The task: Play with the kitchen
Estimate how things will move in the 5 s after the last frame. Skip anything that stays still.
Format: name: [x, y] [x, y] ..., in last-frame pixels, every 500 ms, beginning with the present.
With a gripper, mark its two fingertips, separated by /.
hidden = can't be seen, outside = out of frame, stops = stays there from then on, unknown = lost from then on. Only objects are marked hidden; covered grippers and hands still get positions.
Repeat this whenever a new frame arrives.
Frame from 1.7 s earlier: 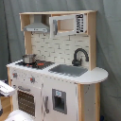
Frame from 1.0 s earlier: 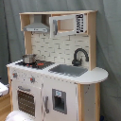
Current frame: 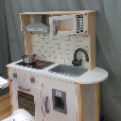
white robot gripper: [1, 74]/[12, 80] [1, 75]/[12, 80] [6, 75]/[16, 78] [9, 73]/[18, 77] [12, 74]/[18, 76] [13, 74]/[17, 76] [13, 74]/[17, 76] [13, 74]/[17, 76] [14, 73]/[16, 76] [14, 73]/[16, 77] [14, 73]/[16, 77]

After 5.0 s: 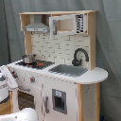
white robot gripper: [14, 73]/[16, 77] [14, 72]/[16, 78] [14, 71]/[16, 79] [12, 70]/[15, 80] [7, 70]/[10, 81] [2, 70]/[5, 82] [0, 72]/[3, 84] [0, 73]/[1, 87] [1, 76]/[4, 89] [9, 79]/[10, 92] [15, 83]/[16, 95]

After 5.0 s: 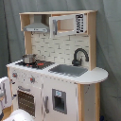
white oven door with window: [26, 103] [26, 103] [26, 103] [26, 103] [26, 103] [26, 103] [26, 103] [26, 103] [26, 103] [25, 104] [22, 105]
white robot gripper: [15, 83]/[16, 95] [18, 84]/[20, 97] [22, 85]/[23, 97] [25, 85]/[25, 97] [28, 85]/[28, 97] [28, 86]/[28, 94] [28, 88]/[28, 91] [28, 85]/[28, 95] [27, 88]/[27, 93] [25, 90]/[25, 92] [21, 92]/[21, 94]

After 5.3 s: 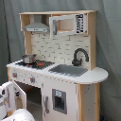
white oven door with window: [19, 105] [18, 105] [17, 105] [14, 106] [12, 106] [13, 106] [15, 105] [16, 105] [17, 105] stops
white robot gripper: [19, 93]/[19, 95] [18, 94]/[18, 96] [15, 94]/[15, 96] [12, 93]/[12, 96] [10, 91]/[10, 97] [7, 88]/[7, 98] [1, 83]/[1, 97] outside outside outside outside

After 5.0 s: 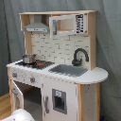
white robot gripper: outside [0, 57]/[1, 72] [0, 54]/[3, 68] [3, 53]/[6, 68] [6, 55]/[7, 70] [8, 57]/[8, 71] [10, 58]/[10, 71] [14, 60]/[13, 71] [16, 63]/[14, 72] [17, 68]/[16, 76] [20, 72]/[20, 78]

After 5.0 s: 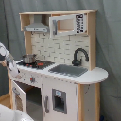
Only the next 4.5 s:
white robot gripper: [20, 72]/[20, 78] [23, 74]/[24, 79] [26, 76]/[27, 81] [28, 78]/[28, 83] [30, 79]/[29, 85] [32, 82]/[30, 87] [33, 85]/[31, 90] [34, 88]/[32, 93] [35, 91]/[33, 96] [35, 94]/[32, 99]

